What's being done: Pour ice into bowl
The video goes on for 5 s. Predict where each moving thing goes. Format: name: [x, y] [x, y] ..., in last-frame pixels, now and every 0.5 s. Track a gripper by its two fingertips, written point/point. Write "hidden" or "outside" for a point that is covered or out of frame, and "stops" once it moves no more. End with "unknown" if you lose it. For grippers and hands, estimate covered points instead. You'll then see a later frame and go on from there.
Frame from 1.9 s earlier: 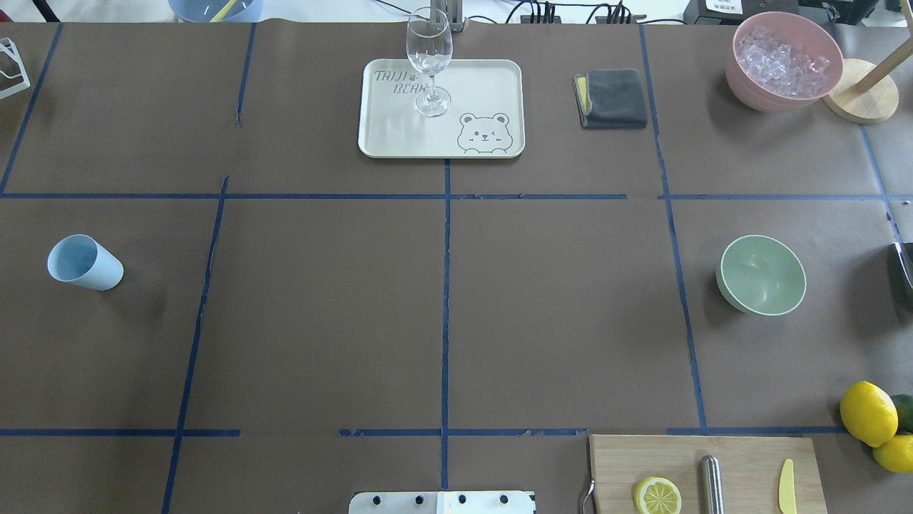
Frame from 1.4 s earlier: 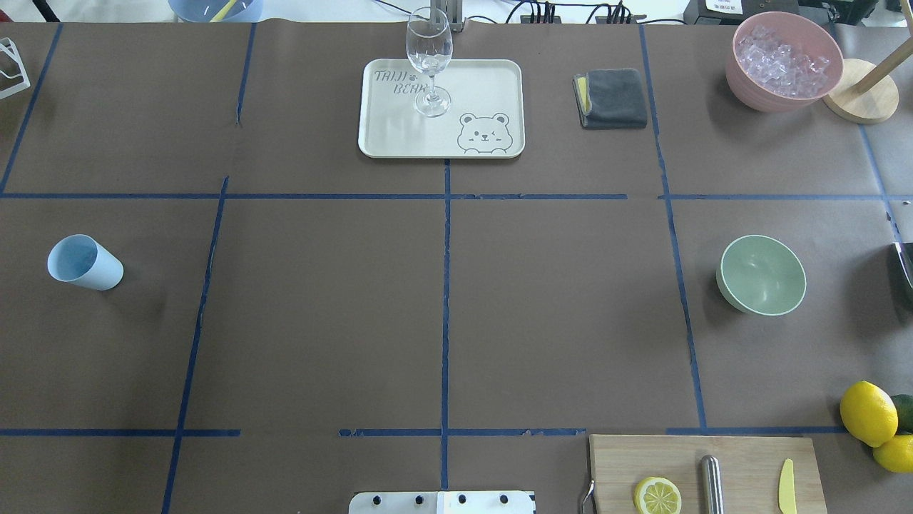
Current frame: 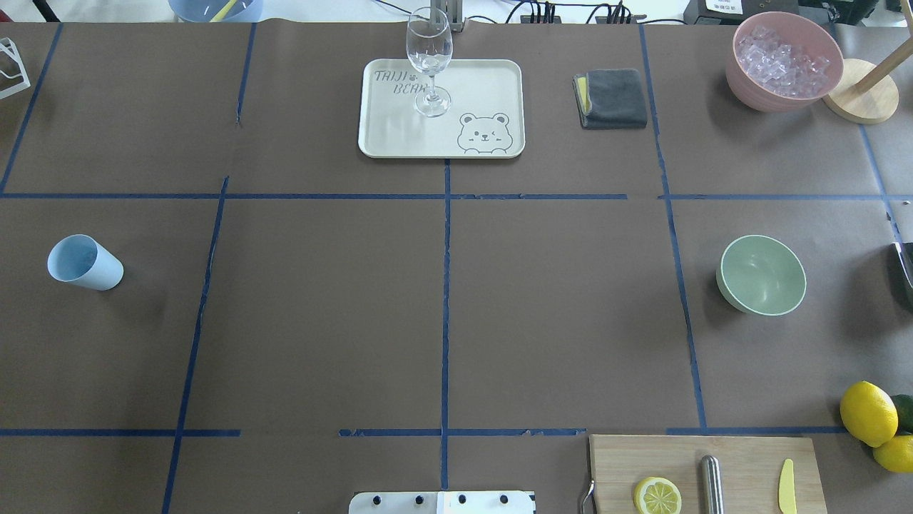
green bowl: [760, 276] [760, 276] [760, 276] [755, 279] [735, 271] [638, 240] [486, 242] [364, 249] [335, 264] [317, 272] [318, 271]
robot's right gripper: outside [836, 212]/[874, 189] [773, 253]/[809, 230] [756, 261]/[778, 247] [754, 253]/[755, 252] [657, 227]/[659, 227] [509, 224]/[511, 223] [390, 247]/[392, 247] [356, 264]/[359, 264] [344, 256]/[375, 255] [395, 169]/[451, 168]

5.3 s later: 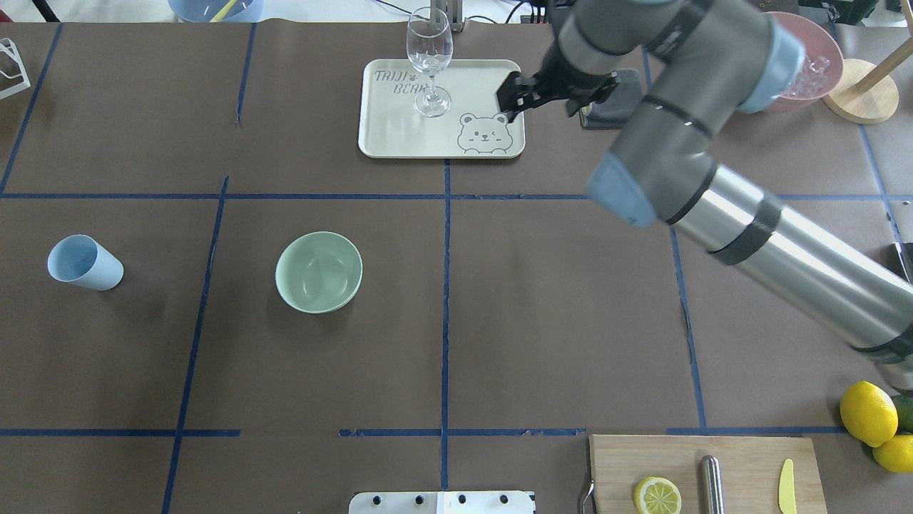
robot's left gripper: outside outside outside outside/[1, 74] [73, 157]/[128, 168] [55, 229]/[116, 232] [22, 251]/[85, 248] [62, 257]/[120, 254] [61, 254]/[119, 251] [16, 255]/[76, 257] [25, 263]/[83, 266]
robot's right gripper: [504, 120]/[559, 115] [736, 77]/[784, 57] outside outside outside outside outside outside stops

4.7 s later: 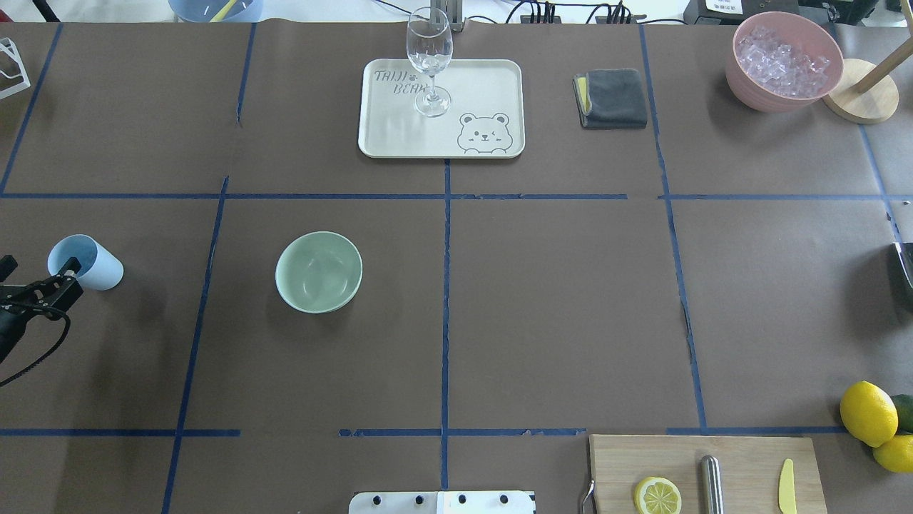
light blue cup: [86, 263] [86, 263] [87, 262] [86, 261] [85, 260] [83, 259] [86, 256] [93, 251] [102, 236] [141, 220] [190, 208]
ice cubes: hidden hidden hidden hidden hidden hidden hidden hidden [111, 238] [144, 226] [190, 214]
robot's left gripper: [15, 258]/[75, 261] [37, 268]/[94, 271] [50, 272]/[107, 276] [66, 271]/[120, 274] [55, 265]/[111, 268] [59, 257]/[114, 259] [70, 253]/[123, 254] [88, 248]/[129, 249] [95, 230]/[135, 238] [126, 205]/[168, 225] [182, 191]/[222, 214]

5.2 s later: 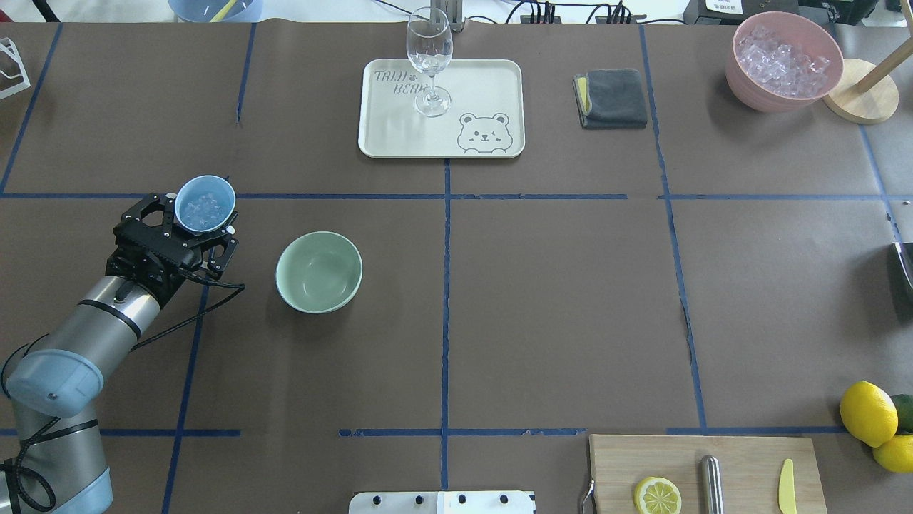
light blue cup: [205, 206] [227, 211] [249, 218] [271, 225] [266, 222] [254, 219] [255, 223] [258, 228] [269, 227] [287, 238] [267, 233]
ice cubes: [204, 211] [221, 215] [234, 218] hidden hidden [301, 250] [315, 266] [330, 283] stops
robot's left gripper: [193, 189]/[232, 213] [204, 181]/[240, 209] [239, 193]/[263, 223] [261, 193]/[273, 223] [261, 188]/[265, 216] [253, 187]/[249, 211] [260, 195]/[251, 218] [261, 198]/[252, 220] [260, 194]/[269, 220] [273, 206]/[304, 238] [261, 217]/[301, 239]

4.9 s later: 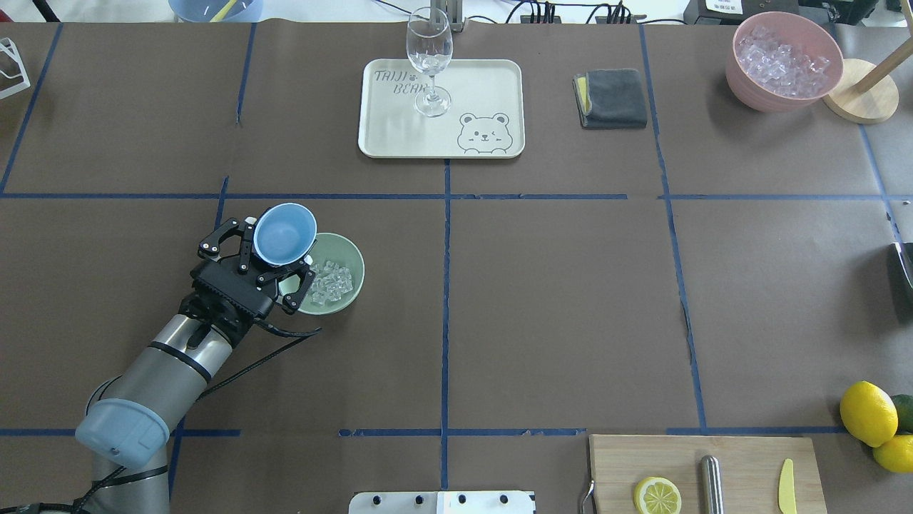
light blue cup: [285, 236] [210, 228] [112, 224] [82, 237] [70, 244] [72, 248] [74, 254] stops
robot's left gripper: [269, 214]/[308, 239] [205, 215]/[245, 229] [114, 219]/[154, 224] [79, 235]/[118, 234] [68, 243]/[107, 240] [70, 245]/[108, 243] [55, 250]/[108, 249] [36, 244]/[90, 251] [1, 197]/[59, 213] outside outside

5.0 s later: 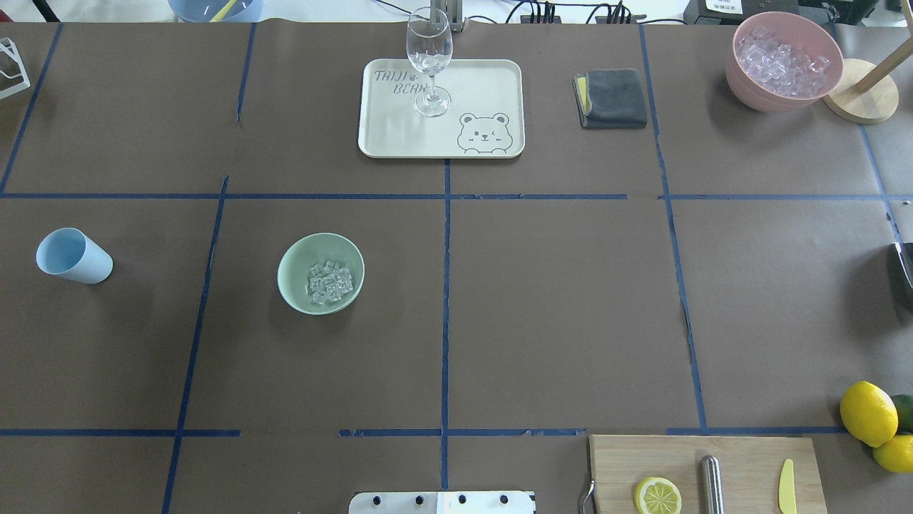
robot's right gripper: outside outside outside outside outside outside outside outside [845, 142]/[894, 113] [696, 143]/[745, 125] [551, 185]/[607, 175]

